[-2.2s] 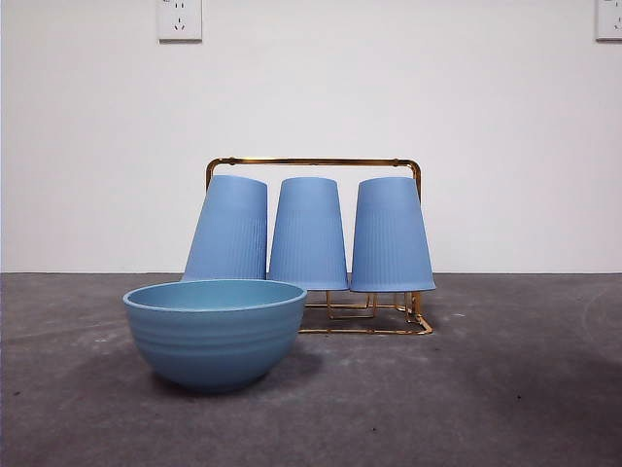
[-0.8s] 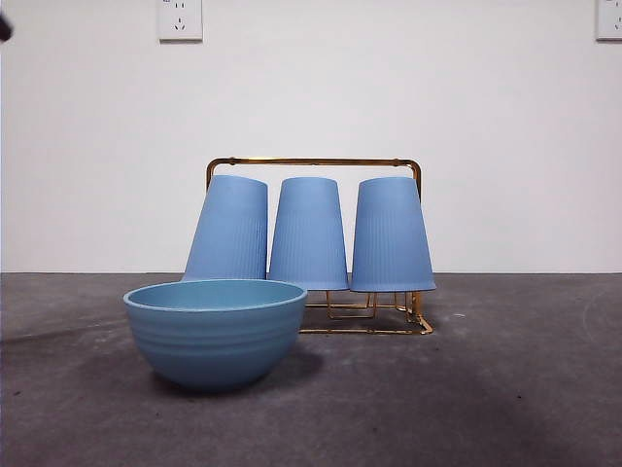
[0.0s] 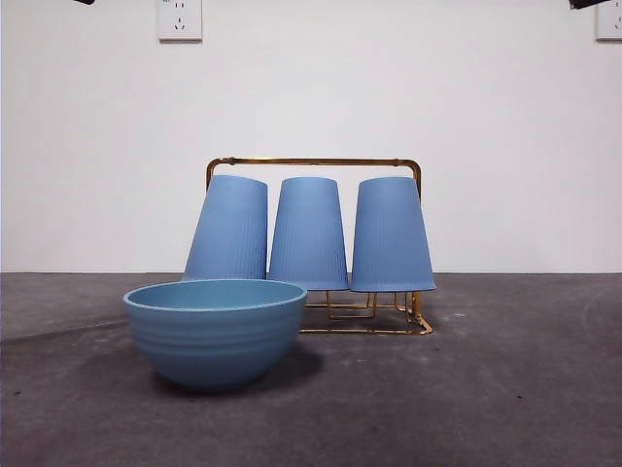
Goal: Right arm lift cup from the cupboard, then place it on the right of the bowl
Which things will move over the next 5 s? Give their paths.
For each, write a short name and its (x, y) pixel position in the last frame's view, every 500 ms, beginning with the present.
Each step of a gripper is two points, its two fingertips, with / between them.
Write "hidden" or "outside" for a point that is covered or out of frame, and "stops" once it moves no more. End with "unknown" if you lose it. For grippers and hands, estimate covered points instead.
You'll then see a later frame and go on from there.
blue ribbed cup: (392, 235) (392, 235) (392, 235) (392, 235) (392, 235) (392, 235) (392, 235) (400, 139) (427, 80) (390, 144) (366, 174)
left gripper: (93, 2)/(126, 0) (93, 9)/(128, 0) (85, 34)/(122, 0) (85, 34)/(122, 0) (83, 35)/(122, 0) (82, 37)/(121, 0) (82, 38)/(121, 0) (93, 75)/(135, 0) (198, 156)/(241, 34) (245, 195)/(285, 74) (299, 199)/(331, 79)
right gripper: (570, 6)/(520, 0) (580, 22)/(525, 0) (591, 45)/(531, 0) (531, 84)/(464, 31) (450, 154)/(378, 123) (422, 190)/(353, 181) (420, 208)/(358, 211) (436, 118)/(373, 113) (474, 64)/(404, 34) (437, 159)/(384, 90) (410, 195)/(366, 119)

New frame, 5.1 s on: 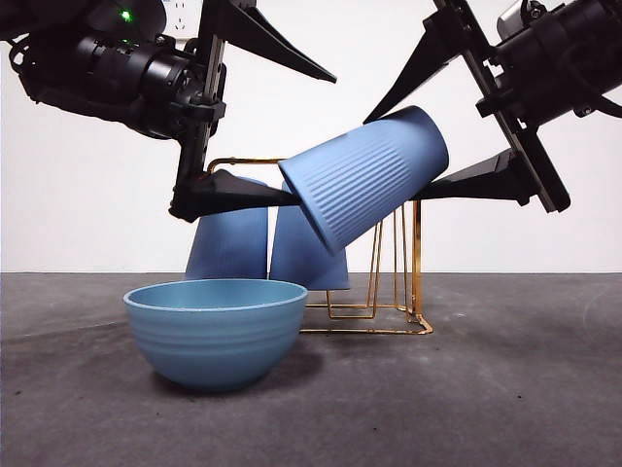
blue ribbed cup: (363, 177) (348, 167) (354, 151) (348, 161) (354, 164) (356, 190) (371, 244) (377, 279) (378, 291) (379, 299) (379, 299)
left gripper: (306, 199)/(336, 80) (317, 165)/(339, 107) (333, 122)/(336, 113) (336, 120)/(339, 112) (351, 125)/(355, 118) (371, 153)/(377, 147) (399, 208)/(406, 205) (409, 249)/(416, 249) (394, 253)/(439, 258) (375, 249)/(466, 260) outside
right gripper: (407, 198)/(363, 123) (391, 190)/(351, 113) (392, 178)/(354, 97) (426, 186)/(372, 76) (535, 162)/(460, 62) (565, 12)/(501, 0) outside outside outside outside outside

